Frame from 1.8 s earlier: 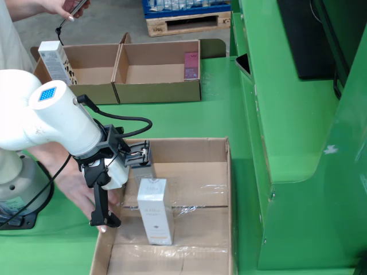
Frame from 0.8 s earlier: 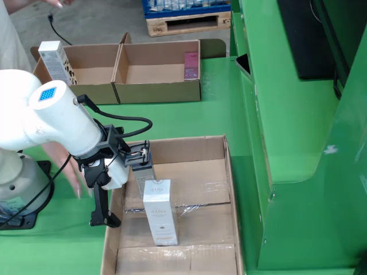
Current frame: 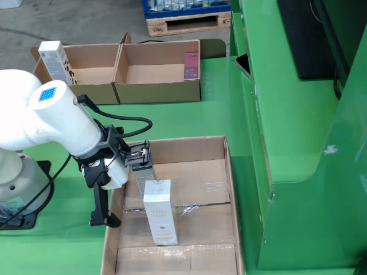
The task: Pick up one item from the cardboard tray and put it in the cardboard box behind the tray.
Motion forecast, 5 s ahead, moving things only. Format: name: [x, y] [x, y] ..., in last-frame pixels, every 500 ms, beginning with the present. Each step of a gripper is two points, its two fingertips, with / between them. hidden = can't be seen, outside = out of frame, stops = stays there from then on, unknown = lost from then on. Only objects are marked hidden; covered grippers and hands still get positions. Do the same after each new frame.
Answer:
robot's right gripper: [127, 165]/[120, 218] [127, 165]/[120, 218] [127, 165]/[120, 218] [127, 165]/[120, 218] [128, 165]/[121, 217] [132, 160]/[125, 211] [135, 158]/[128, 208] [137, 158]/[131, 210] [141, 163]/[136, 215] [148, 163]/[145, 216] [152, 161]/[149, 214]

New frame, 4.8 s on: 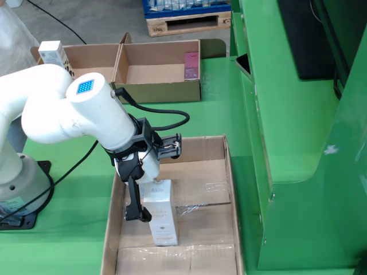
white d'Alba carton: [161, 213] [161, 213] [161, 213] [161, 213] [161, 213] [161, 213] [161, 210] [161, 208] [161, 207] [161, 203] [164, 189]
robot's right gripper: [152, 162]/[149, 215] [153, 163]/[150, 216] [155, 161]/[153, 213] [156, 162]/[154, 215] [156, 162]/[154, 215] [158, 171]/[157, 211] [160, 183]/[159, 204] [160, 183]/[159, 203] [160, 183]/[159, 203] [160, 183]/[159, 203] [158, 172]/[159, 192]

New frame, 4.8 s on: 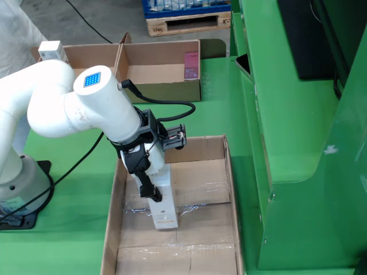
white d'Alba carton: [161, 197] [169, 177] [178, 158] [183, 143] [183, 132] [183, 122] [178, 106] [164, 95] [148, 90] [137, 83] [140, 70]
robot's right gripper: [159, 174]/[160, 194] [158, 162]/[159, 182] [166, 151]/[168, 171] [183, 111]/[185, 131] [189, 98]/[191, 117] [182, 94]/[187, 112] [177, 78]/[186, 92] [159, 66]/[171, 76] [139, 64]/[153, 71] [128, 62]/[143, 67] [126, 47]/[142, 50]

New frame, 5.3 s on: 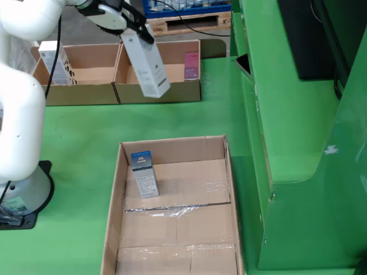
white d'Alba carton: [145, 61] [163, 37] [156, 21] [131, 25] [125, 32] [135, 29] [148, 25] [141, 36] [120, 56] [123, 68] [123, 69]
robot's right gripper: [131, 42]/[147, 42] [148, 23]/[161, 17] outside [114, 4]/outside [102, 13]/[119, 9] [123, 10]/[136, 1] [137, 7]/outside [121, 14]/[135, 10] [103, 35]/[118, 32] [104, 61]/[119, 58] [104, 61]/[119, 59]

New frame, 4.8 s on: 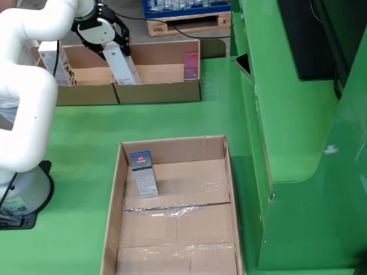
robot's right gripper: [104, 61]/[119, 59] [104, 61]/[119, 59] [97, 60]/[124, 56] [87, 63]/[126, 58] [86, 63]/[126, 58] [86, 63]/[126, 58] [86, 63]/[126, 58] [86, 63]/[126, 58] [86, 64]/[126, 59] [85, 60]/[127, 53] [91, 48]/[132, 35]

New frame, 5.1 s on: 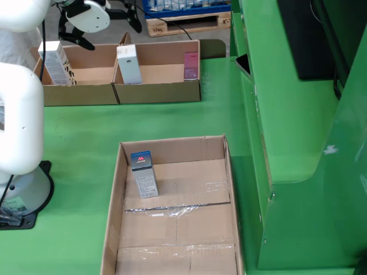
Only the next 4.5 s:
robot's right gripper: [93, 47]/[134, 34] [99, 58]/[143, 51] [92, 76]/[137, 82] [81, 91]/[122, 113] [80, 97]/[118, 129] [87, 111]/[119, 150] [85, 133]/[107, 182] [83, 148]/[95, 203] stops

